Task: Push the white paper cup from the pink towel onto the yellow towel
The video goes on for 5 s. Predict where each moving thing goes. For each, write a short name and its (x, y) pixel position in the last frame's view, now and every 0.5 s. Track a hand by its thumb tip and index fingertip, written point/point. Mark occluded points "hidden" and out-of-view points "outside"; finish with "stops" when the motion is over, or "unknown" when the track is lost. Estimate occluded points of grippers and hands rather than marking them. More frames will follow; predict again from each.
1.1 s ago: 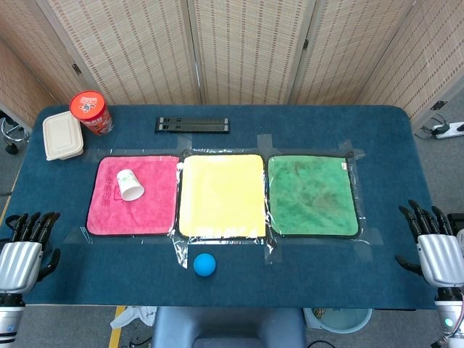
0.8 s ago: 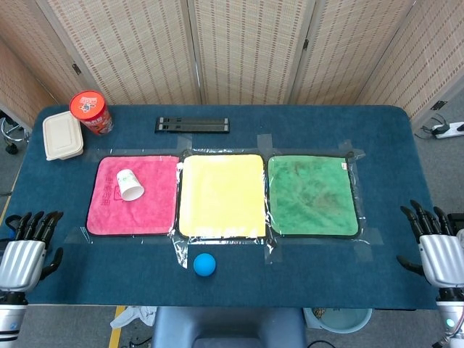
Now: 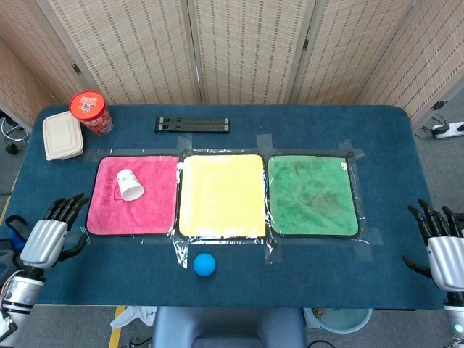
white paper cup: (130, 185) (130, 185) (130, 185) (130, 185) (130, 185) (143, 188) (165, 193) (189, 191) (162, 192) (157, 192) (185, 200)
left robot hand: (85, 235)/(88, 198) (107, 215)/(115, 183) (113, 202)/(119, 171) (112, 191)/(119, 159) (117, 185)/(128, 154) (131, 185)/(145, 154) (151, 186)/(167, 156) (174, 191)/(191, 162) (158, 180)/(173, 149) (150, 182)/(164, 153) (169, 189)/(184, 161)
right robot hand: (404, 257)/(409, 207) (405, 257)/(409, 206) (407, 257)/(411, 206) (407, 257)/(412, 207) (407, 258)/(412, 207) (408, 259)/(413, 208) (410, 261)/(416, 210) (413, 261)/(420, 211) (416, 263)/(425, 212) stops

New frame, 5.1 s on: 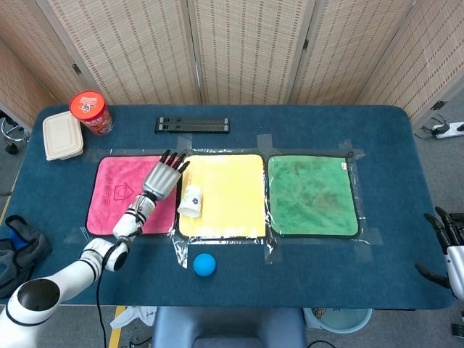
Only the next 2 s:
white paper cup: (191, 202) (224, 201) (234, 197) stops
left robot hand: (173, 190)/(188, 162) (182, 191)/(200, 165) (170, 183)/(186, 152) (126, 178)/(130, 144) (79, 198)/(75, 161)

